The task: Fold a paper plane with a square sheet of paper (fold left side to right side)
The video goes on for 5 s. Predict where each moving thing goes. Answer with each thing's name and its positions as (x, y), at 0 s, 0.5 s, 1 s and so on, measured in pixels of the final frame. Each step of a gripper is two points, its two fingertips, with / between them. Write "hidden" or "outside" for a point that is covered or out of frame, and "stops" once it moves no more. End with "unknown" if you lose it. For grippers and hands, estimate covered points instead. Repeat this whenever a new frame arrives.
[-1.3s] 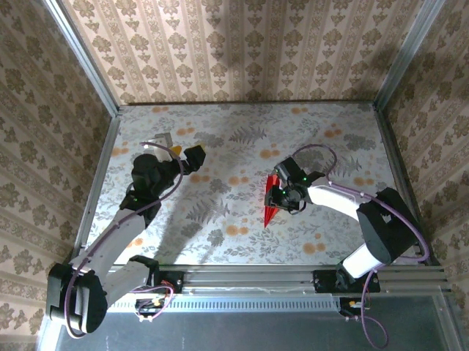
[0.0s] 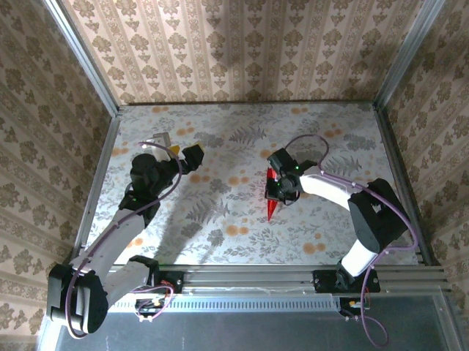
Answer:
red paper plane: (272, 192) (269, 180) (267, 174) (267, 174) (268, 173) (270, 173) stops
robot's left gripper: (179, 147)/(199, 144) (177, 148)/(198, 146) (177, 152)/(197, 149) (177, 153)/(197, 150) (177, 153)/(197, 150) (177, 153)/(198, 150) (177, 153)/(198, 150) (177, 153)/(198, 150) (175, 153)/(196, 150) (143, 161)/(168, 156) (129, 171)/(157, 165)
robot's right gripper: (272, 197)/(272, 197) (270, 178)/(271, 178) (267, 178)/(268, 178) (266, 180)/(270, 180) (264, 179)/(274, 179) (267, 178)/(278, 178) (267, 174)/(278, 174) (270, 177)/(281, 177) (281, 173)/(297, 173) (322, 171)/(350, 177) (323, 175)/(350, 180)

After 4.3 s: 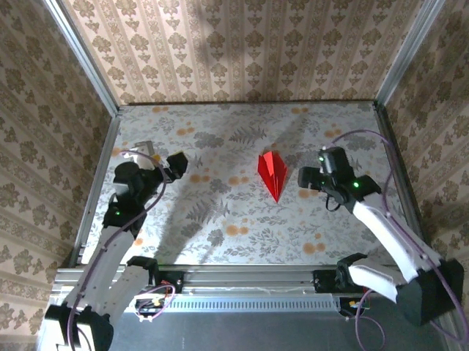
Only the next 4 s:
robot's left gripper: (160, 156)/(182, 153) (130, 167)/(158, 161) (126, 175)/(155, 170) (132, 183)/(159, 180) (136, 174)/(162, 173) (137, 169)/(163, 169) (141, 167)/(166, 167) stops
robot's right gripper: (306, 174)/(331, 177) (327, 175)/(354, 181) (317, 165)/(343, 167) (317, 161)/(342, 163) stops

